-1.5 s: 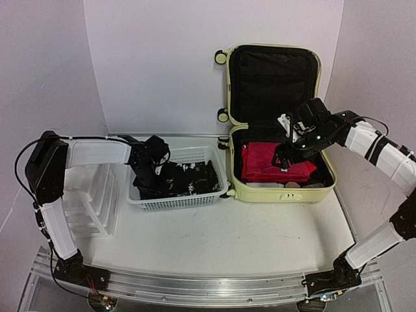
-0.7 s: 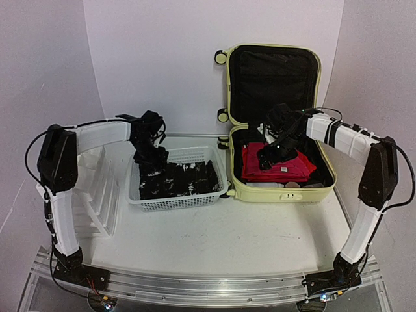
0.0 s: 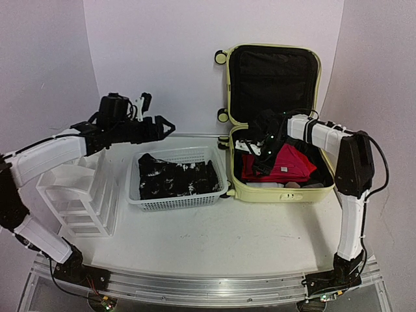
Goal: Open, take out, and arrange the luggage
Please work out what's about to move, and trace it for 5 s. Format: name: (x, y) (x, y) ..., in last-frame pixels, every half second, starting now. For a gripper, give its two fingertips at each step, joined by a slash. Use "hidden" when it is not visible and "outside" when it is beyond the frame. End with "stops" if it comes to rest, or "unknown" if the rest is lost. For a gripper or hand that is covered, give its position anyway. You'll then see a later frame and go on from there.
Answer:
robot's left gripper: (157, 131)/(174, 127) (164, 139)/(179, 136) (164, 143)/(179, 141) (164, 143)/(179, 140) (163, 143)/(178, 140) (162, 142)/(178, 140) (164, 139)/(179, 134) (165, 140)/(180, 133) (166, 136)/(181, 129) stops
robot's right gripper: (256, 176)/(261, 163) (253, 169)/(255, 157) (253, 173)/(255, 161) (254, 175)/(256, 163) (255, 177)/(257, 165) (255, 173)/(256, 168) (256, 170)/(257, 169) stops

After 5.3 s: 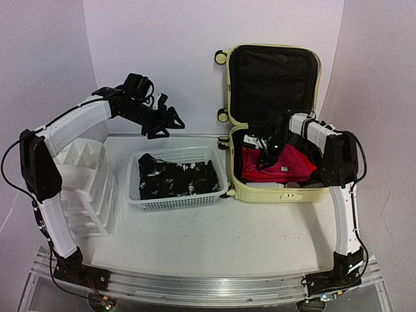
magenta shirt with white tag: (276, 161) (276, 161) (276, 160) (277, 160) (277, 161) (277, 162) (276, 162) (274, 164) (270, 166) (256, 164) (233, 160)
robot's left gripper: (169, 135)/(184, 127) (172, 135)/(183, 121) (204, 144)/(211, 125) (239, 159)/(244, 139) (252, 170)/(257, 150) (255, 170)/(259, 155) (256, 165)/(258, 157) (255, 161)/(255, 160) (250, 155)/(251, 154) (240, 150)/(241, 149) (210, 153)/(211, 152)
robot's right gripper: (258, 170)/(259, 165) (258, 168)/(258, 168) (258, 167)/(258, 167) (259, 163)/(260, 163) (259, 161)/(259, 161) (259, 160)/(259, 160) (256, 162)/(257, 162) (255, 162)/(259, 157) (269, 143)/(284, 135) (269, 146)/(285, 139) (269, 147)/(284, 140)

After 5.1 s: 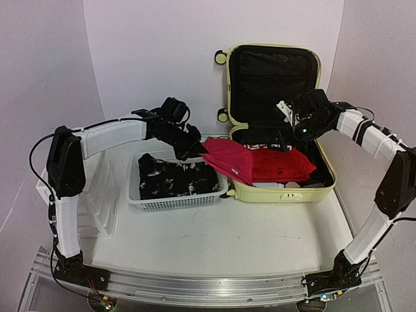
magenta shirt with white tag: (229, 159) (207, 170) (188, 176) (180, 178) (175, 180) stops
robot's left gripper: (206, 154)/(207, 154) (179, 170)/(179, 169) (161, 179)/(162, 179) (152, 181)/(153, 180) (137, 190)/(148, 186) (140, 164)/(158, 161) (166, 147)/(183, 148) (167, 156)/(184, 159) (163, 157)/(180, 160) stops
robot's right gripper: (268, 147)/(284, 141) (268, 150)/(283, 144) (264, 154)/(279, 147) (264, 155)/(278, 147) (254, 156)/(270, 148) (255, 157)/(276, 154) (260, 172)/(268, 162) (255, 180)/(256, 166) (250, 181)/(249, 168) (249, 182)/(248, 169) (248, 178)/(248, 172)

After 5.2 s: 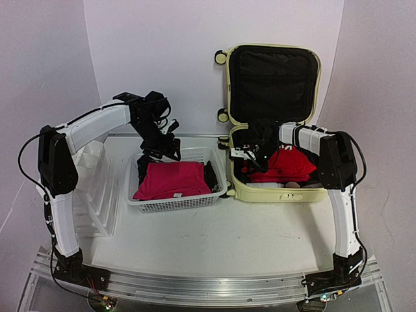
red shirt with white lettering: (278, 164) (278, 163) (278, 162) (279, 161) (279, 162) (279, 164) (277, 165) (270, 165) (247, 163) (226, 162) (209, 166)
robot's left gripper: (162, 158)/(179, 160) (166, 140)/(181, 136) (189, 152)/(199, 134) (242, 162)/(246, 142) (248, 165)/(250, 145) (253, 168)/(255, 152) (251, 163)/(251, 162) (243, 155)/(244, 154) (225, 146)/(226, 145) (196, 156)/(197, 155) (177, 165)/(178, 164)
robot's right gripper: (249, 173)/(249, 173) (250, 170)/(250, 170) (251, 163)/(252, 163) (255, 157)/(256, 157) (255, 155)/(255, 155) (251, 158)/(252, 158) (250, 162)/(253, 158) (266, 137)/(284, 131) (270, 140)/(289, 137) (268, 143)/(287, 140) (268, 146)/(287, 143)

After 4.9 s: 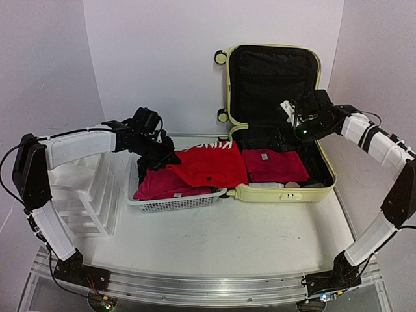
red shirt with white lettering: (211, 165) (191, 172) (183, 174) (180, 175) stops
robot's left gripper: (179, 163)/(180, 163) (163, 166)/(164, 166) (153, 173)/(154, 172) (127, 164)/(140, 163) (155, 150)/(171, 150) (162, 143)/(177, 143) (161, 148)/(175, 148) (161, 151)/(175, 151) stops
robot's right gripper: (269, 146)/(287, 142) (268, 147)/(286, 143) (266, 147)/(284, 144) (265, 153)/(283, 148) (256, 169)/(269, 159) (254, 180)/(263, 172) (253, 175)/(265, 168) (253, 164)/(263, 158) (254, 176)/(256, 165) (256, 183)/(256, 172) (255, 182)/(256, 173)

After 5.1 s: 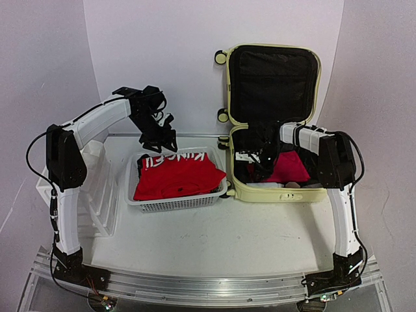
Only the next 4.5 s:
magenta shirt with white tag: (275, 166) (276, 166) (276, 167) (276, 167) (275, 169) (274, 170) (274, 170) (276, 170) (275, 170) (247, 161)
robot's left gripper: (161, 152)/(176, 151) (163, 149)/(178, 147) (166, 132)/(178, 120) (221, 154)/(228, 134) (246, 172)/(252, 153) (253, 177)/(259, 157) (254, 175)/(258, 162) (253, 172)/(256, 163) (255, 157)/(256, 156) (238, 146)/(240, 145)
robot's right gripper: (255, 182)/(256, 174) (256, 175)/(256, 175) (258, 170)/(259, 169) (261, 166)/(262, 166) (262, 165)/(263, 165) (264, 162)/(264, 161) (267, 160)/(267, 160) (271, 157)/(271, 157) (272, 163)/(272, 162) (250, 161)/(250, 160)

